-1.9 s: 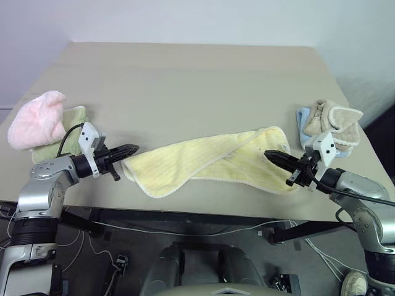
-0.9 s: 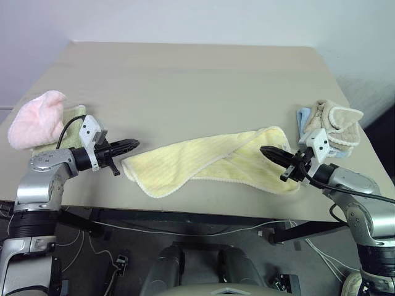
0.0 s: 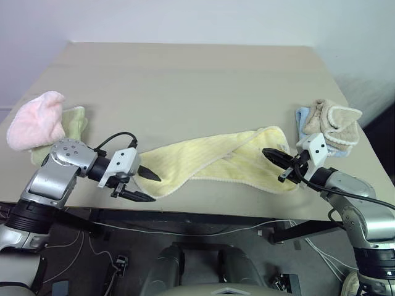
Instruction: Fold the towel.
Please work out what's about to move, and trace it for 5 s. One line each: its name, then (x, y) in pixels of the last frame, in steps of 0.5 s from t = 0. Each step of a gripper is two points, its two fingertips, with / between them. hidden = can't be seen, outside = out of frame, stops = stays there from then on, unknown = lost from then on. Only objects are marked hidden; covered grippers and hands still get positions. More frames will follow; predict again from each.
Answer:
yellow towel: (212, 161) (212, 161) (214, 160) (215, 158) (211, 158) (207, 159) (203, 151) (196, 142) (195, 143) (195, 140) (195, 138)
left gripper: (161, 181)/(156, 200) (162, 187)/(155, 205) (163, 177)/(161, 188) (162, 169)/(164, 174) (151, 179)/(153, 183) (139, 189)/(141, 193) (129, 167)/(131, 171) (116, 146)/(118, 148) (109, 144)/(112, 146) (113, 134)/(117, 138) (116, 124)/(122, 130)
right gripper: (262, 149)/(262, 152) (262, 149)/(261, 152) (271, 137)/(266, 143) (278, 123)/(268, 138) (272, 124)/(267, 134) (266, 126)/(265, 129) (270, 133)/(269, 136) (273, 142)/(272, 146) (273, 162)/(270, 167) (271, 146)/(268, 153) (268, 131)/(265, 138)

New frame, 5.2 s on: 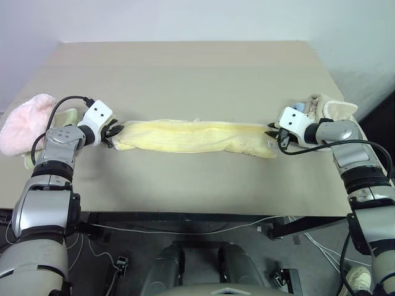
yellow towel: (195, 137) (195, 137) (195, 137) (195, 137) (193, 138) (201, 136) (210, 139) (198, 140) (193, 139) stops
left gripper: (118, 120)/(124, 126) (133, 120)/(143, 134) (154, 120)/(165, 142) (172, 128)/(181, 151) (175, 129)/(184, 152) (175, 130)/(184, 153) (175, 131)/(185, 153) (177, 131)/(186, 154) (176, 132)/(186, 155) (167, 135)/(180, 152) (154, 140)/(162, 149)
right gripper: (267, 125)/(264, 132) (269, 132)/(267, 141) (270, 143)/(272, 147) (261, 142)/(270, 160) (259, 141)/(265, 155) (278, 143)/(280, 147) (263, 136)/(265, 139) (222, 140)/(223, 142) (208, 142)/(203, 149) (217, 135)/(210, 143) (226, 126)/(225, 128)

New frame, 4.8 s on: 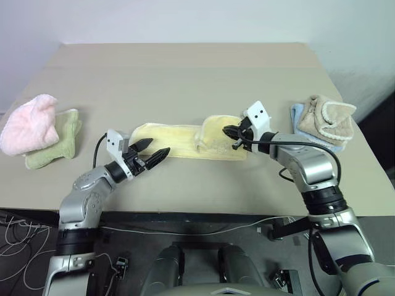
yellow towel: (193, 139) (193, 139) (193, 139) (197, 140) (198, 140) (198, 140) (198, 140) (205, 140) (207, 141) (203, 139) (198, 136)
left gripper: (153, 139)/(170, 148) (155, 143)/(149, 151) (153, 142)/(139, 153) (153, 133)/(144, 153) (148, 136)/(147, 148) (134, 125)/(135, 134) (145, 135)/(137, 152) (154, 131)/(147, 150) (158, 137)/(156, 145) (157, 125)/(157, 129) (155, 107)/(157, 111)
right gripper: (223, 128)/(222, 130) (230, 122)/(228, 124) (235, 115)/(234, 118) (237, 116)/(236, 118) (236, 125)/(236, 127) (239, 128)/(238, 130) (242, 131)/(242, 133) (235, 135)/(235, 137) stops

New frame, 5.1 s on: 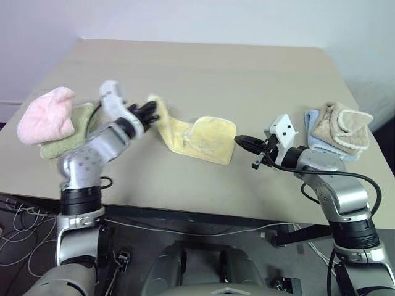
yellow towel: (197, 136) (204, 136) (205, 136) (206, 137) (200, 139) (199, 139) (196, 139) (193, 139) (192, 139) (219, 118) (278, 94)
left gripper: (155, 103)/(157, 108) (222, 140)/(223, 142) (220, 138)/(232, 146) (186, 101)/(199, 107) (197, 128)/(201, 131) (191, 128)/(196, 131) (182, 130)/(186, 133) (172, 131)/(176, 135) (168, 132)/(172, 136) (170, 133)/(174, 137) (174, 134)/(178, 138)
right gripper: (235, 137)/(234, 139) (249, 128)/(248, 130) (251, 126)/(250, 128) (231, 113)/(230, 116) (214, 137)/(213, 139) (215, 137)/(214, 139) (209, 137)/(209, 139) (202, 137)/(203, 140) (198, 138)/(201, 142) (229, 117)/(232, 121) (285, 94)/(288, 99)

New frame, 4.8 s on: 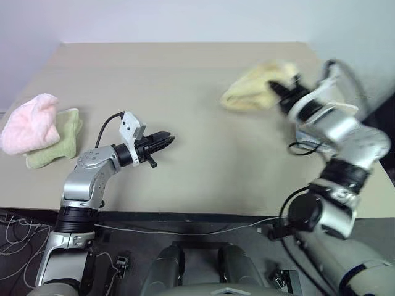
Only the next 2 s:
yellow towel: (259, 88) (306, 103) (327, 107) (326, 106) (323, 105)
left gripper: (171, 133)/(175, 138) (178, 135)/(182, 139) (182, 136)/(186, 140) (177, 131)/(181, 134) (170, 126)/(174, 129)
right gripper: (268, 82)/(272, 86) (310, 112)/(312, 117) (328, 114)/(332, 131) (332, 100)/(337, 126) (320, 100)/(290, 112)

